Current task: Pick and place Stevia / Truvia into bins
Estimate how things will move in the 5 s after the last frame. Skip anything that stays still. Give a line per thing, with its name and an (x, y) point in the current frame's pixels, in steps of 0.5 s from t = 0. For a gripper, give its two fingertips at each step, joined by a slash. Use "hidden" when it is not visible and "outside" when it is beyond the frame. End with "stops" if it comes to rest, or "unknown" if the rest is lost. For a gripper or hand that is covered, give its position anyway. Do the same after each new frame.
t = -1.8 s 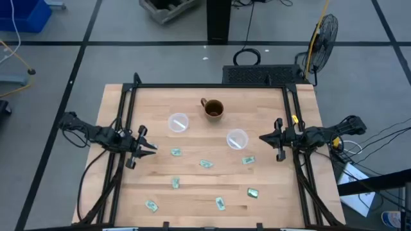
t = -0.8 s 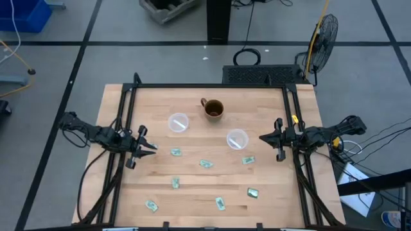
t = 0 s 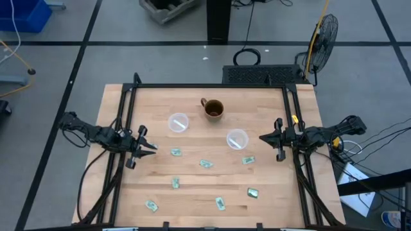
robot's left gripper: (156, 150)/(155, 153) (156, 150)/(155, 153) (156, 150)/(155, 153) (156, 150)/(155, 153) (156, 149)/(155, 153) (157, 148)/(156, 152) (154, 146)/(153, 149) (152, 143)/(150, 147) (154, 133)/(154, 136) (148, 115)/(149, 118) (160, 125)/(161, 128)
robot's right gripper: (260, 137)/(260, 137) (260, 137)/(260, 137) (260, 137)/(260, 137) (260, 137)/(260, 137) (260, 137)/(260, 137) (260, 137)/(260, 137) (260, 137)/(260, 137) (259, 140)/(259, 140) (256, 141)/(256, 137) (254, 142)/(254, 137) (247, 139)/(248, 133)

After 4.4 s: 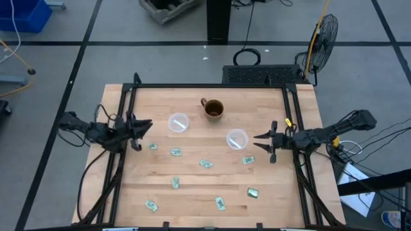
robot's left gripper: (151, 120)/(152, 123) (155, 118)/(156, 121) (153, 141)/(155, 143) (145, 146)/(147, 147) (146, 144)/(149, 146) (149, 145)/(149, 145) (159, 140)/(159, 140) (154, 139)/(157, 141) (152, 140)/(157, 143) (162, 137)/(162, 137) (177, 119)/(177, 120)
robot's right gripper: (254, 143)/(254, 137) (249, 138)/(250, 133) (243, 142)/(243, 137) stops

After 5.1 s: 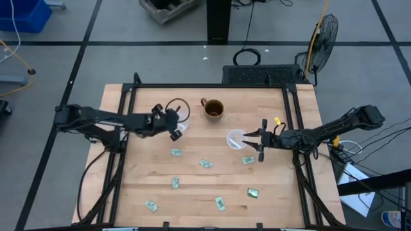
green sweetener packet: (249, 160) (249, 160) (249, 160) (249, 160) hidden hidden hidden hidden hidden hidden (234, 140)
robot's left gripper: (176, 118)/(176, 118) (177, 121)/(178, 122) (177, 121)/(178, 122) (177, 118)/(180, 123) (181, 113)/(184, 117) (187, 112)/(189, 116) stops
robot's right gripper: (243, 140)/(243, 135) (243, 140)/(243, 135) (243, 141)/(243, 135) (241, 145)/(241, 137) (247, 160)/(246, 152) (243, 170)/(242, 164) (245, 166)/(244, 160) (246, 165)/(245, 161) (242, 165)/(242, 165) (237, 141)/(237, 141) (233, 139)/(233, 139)

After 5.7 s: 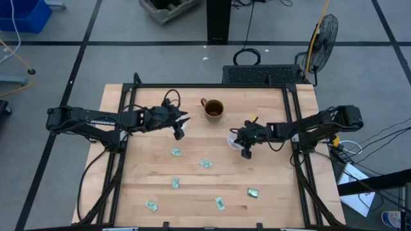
robot's left gripper: (188, 113)/(190, 118) (188, 113)/(190, 118) (188, 117)/(190, 121) (174, 148)/(176, 152) (169, 146)/(171, 149) (172, 147)/(175, 151) (174, 151)/(174, 151) (180, 148)/(180, 148) (172, 154)/(173, 157) (172, 154)/(174, 159) (175, 150)/(175, 151)

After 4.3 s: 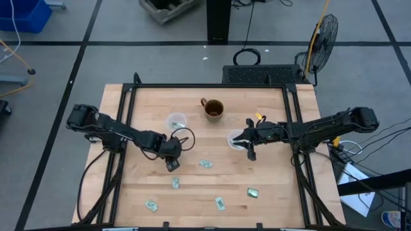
green sweetener packet: (205, 164) (205, 164) (205, 164) (205, 164) (205, 164) (205, 164) (205, 164) (205, 164) (206, 162) (207, 161) (218, 155)
robot's left gripper: (172, 154)/(174, 159) (174, 155)/(174, 156) (176, 134)/(176, 134) (179, 121)/(180, 122) (180, 120)/(182, 124) (187, 115)/(189, 119) (191, 118)/(193, 123) stops
robot's right gripper: (233, 143)/(233, 140) (233, 142)/(233, 139) (232, 142)/(232, 139) (232, 142)/(232, 139) (229, 144)/(229, 141) (218, 157)/(217, 151) (210, 168)/(209, 162) (211, 168)/(210, 163) (211, 167)/(210, 163) (210, 165)/(210, 165) (229, 144)/(229, 144)

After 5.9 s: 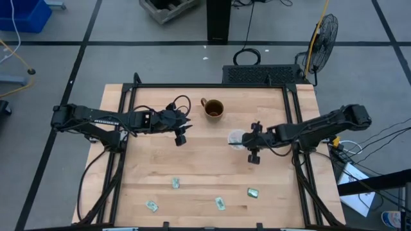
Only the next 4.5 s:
robot's left gripper: (190, 120)/(192, 125) (190, 120)/(192, 125) (192, 126)/(193, 131) (186, 168)/(186, 173) (177, 171)/(178, 176) (174, 179)/(175, 184) (178, 168)/(179, 173) (182, 155)/(183, 156) (182, 128)/(182, 130) (176, 121)/(176, 122)
robot's right gripper: (243, 145)/(243, 145) (245, 143)/(245, 141) (235, 141)/(236, 139) (234, 141)/(234, 139) (232, 140)/(232, 138) (228, 138)/(229, 136) stops

